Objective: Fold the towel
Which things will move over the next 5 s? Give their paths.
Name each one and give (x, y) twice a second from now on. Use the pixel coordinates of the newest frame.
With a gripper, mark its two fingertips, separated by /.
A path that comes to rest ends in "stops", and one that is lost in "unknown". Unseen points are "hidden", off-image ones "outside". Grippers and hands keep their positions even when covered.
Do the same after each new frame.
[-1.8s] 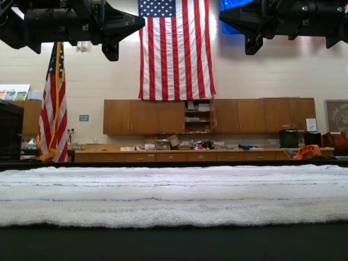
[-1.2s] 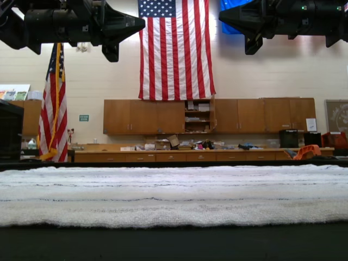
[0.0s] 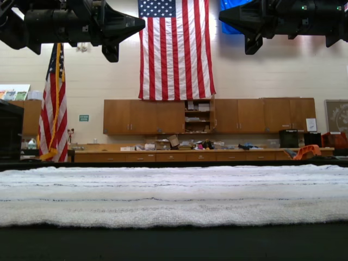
left gripper: (145, 23)/(144, 25) (144, 33)/(144, 35) (138, 22)/(138, 24) (137, 28)/(136, 30) (136, 32)/(135, 34) (136, 32)/(135, 34) (136, 32)/(135, 34) (136, 32)/(135, 34) (136, 32)/(135, 34) (136, 31)/(135, 33) (133, 28)/(132, 30)
right gripper: (219, 15)/(220, 17) (219, 15)/(220, 17) (218, 24)/(219, 26) (251, 91)/(258, 94) (276, 137)/(287, 139) (293, 151)/(304, 152) (310, 163)/(323, 162) (315, 166)/(328, 164) (318, 166)/(325, 165) (312, 163)/(315, 161) (285, 145)/(287, 145)

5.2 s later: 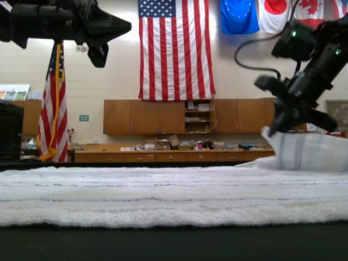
left gripper: (131, 26)/(130, 28) (129, 21)/(128, 23) (127, 17)/(126, 19) (125, 13)/(124, 15) (121, 15)/(121, 17) (111, 47)/(111, 48) (99, 103)/(101, 102) (99, 151)/(102, 149) (104, 162)/(109, 159) (103, 168)/(110, 165) (102, 169)/(112, 166)
right gripper: (269, 135)/(271, 135) (232, 130)/(234, 130) (190, 129)/(192, 130) (142, 137)/(144, 138) (123, 146)/(129, 149) (132, 117)/(145, 128) (143, 71)/(160, 89) (141, 42)/(157, 63) (140, 38)/(156, 60) stops

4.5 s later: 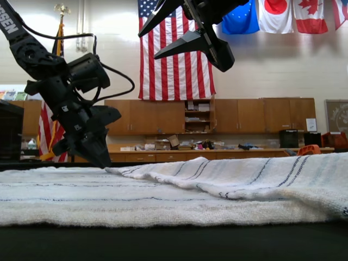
white striped towel: (177, 190) (177, 190) (177, 190) (177, 190) (177, 190) (177, 190) (178, 188) (174, 184) (156, 184) (140, 180) (126, 176)
left gripper: (103, 168)/(110, 165) (102, 169)/(112, 166) (101, 169)/(113, 167) (103, 169)/(115, 166) (107, 166)/(116, 164) (112, 163)/(117, 161) (110, 144)/(113, 142) (93, 135)/(96, 133) (79, 142)/(82, 140) (70, 148)/(73, 147) (61, 154)/(64, 153)

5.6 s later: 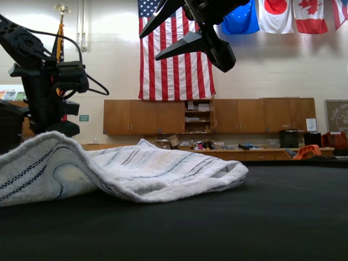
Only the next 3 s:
left gripper: (51, 161)/(54, 160) (50, 162)/(56, 161) (48, 163)/(57, 162) (47, 151)/(64, 149) (30, 141)/(52, 140) (8, 144)/(24, 142) (21, 134)/(28, 132)
right gripper: (140, 38)/(155, 59) (140, 37)/(155, 58) (140, 37)/(155, 58) (141, 50)/(160, 74) (138, 94)/(166, 122) (134, 123)/(163, 148) (139, 156)/(163, 169)

